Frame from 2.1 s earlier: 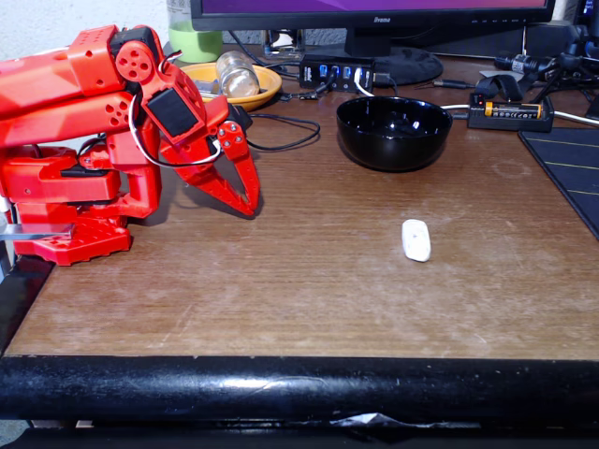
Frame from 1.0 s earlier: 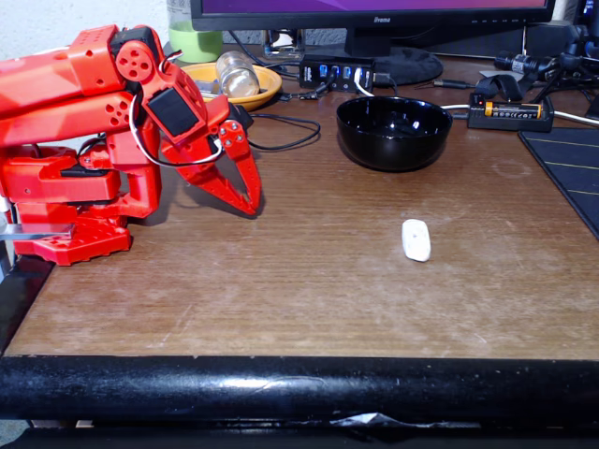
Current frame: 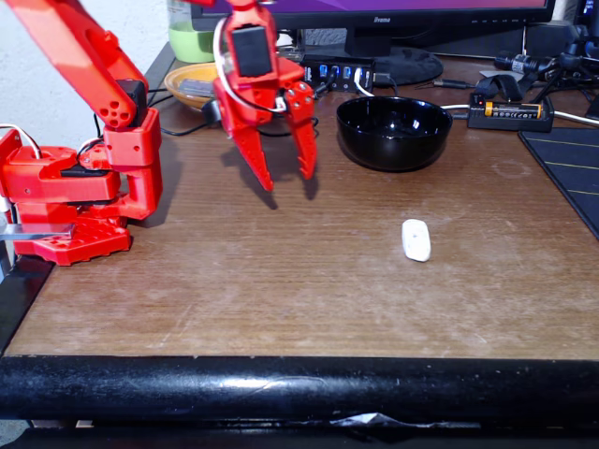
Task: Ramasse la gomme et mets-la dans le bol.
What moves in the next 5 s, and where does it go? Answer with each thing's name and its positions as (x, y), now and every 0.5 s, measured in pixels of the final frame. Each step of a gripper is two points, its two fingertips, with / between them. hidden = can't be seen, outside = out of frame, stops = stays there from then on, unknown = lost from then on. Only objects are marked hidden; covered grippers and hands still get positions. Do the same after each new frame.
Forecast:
red robot gripper: (270, 189)/(308, 178) (308, 193)/(348, 184) (355, 208)/(390, 208) (394, 190)/(432, 186) (402, 203)/(443, 199) (405, 213)/(447, 208) (402, 228)/(446, 224) (398, 232)/(462, 223) (395, 240)/(459, 231) (394, 248)/(457, 238) (394, 249)/(448, 241)

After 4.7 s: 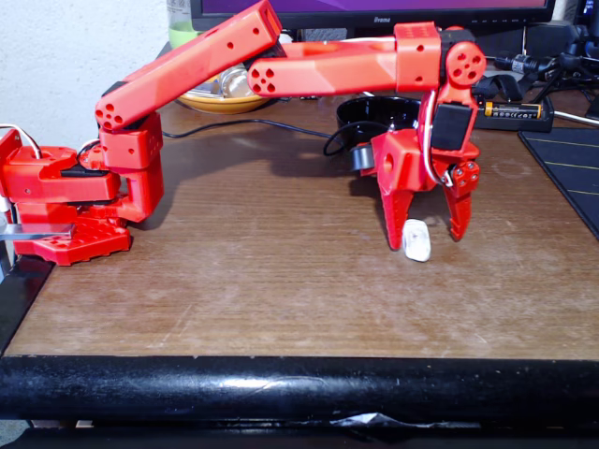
white eraser: (416, 239) (413, 241) (410, 242) (371, 158) (321, 54) (331, 57) (360, 62) (385, 82) (396, 86) (390, 85) (394, 100)
red robot gripper: (395, 249)/(457, 239) (394, 250)/(441, 242) (393, 251)/(426, 245) (357, 169)/(384, 158) (312, 67)/(335, 47) (323, 71)/(344, 51) (352, 74)/(371, 56) (377, 95)/(396, 77) (387, 99)/(406, 81) (382, 97)/(400, 79) (386, 102)/(408, 88)

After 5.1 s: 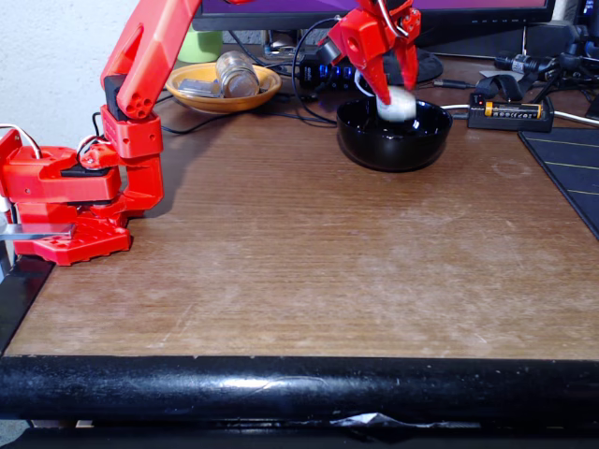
red robot gripper: (387, 104)/(411, 90) (375, 108)/(380, 105) (345, 109)/(351, 106) (297, 138)/(302, 133) (262, 157)/(266, 153) (251, 174)/(255, 170) (249, 200)/(253, 196) (247, 205)/(252, 201) (245, 210)/(250, 207) stops

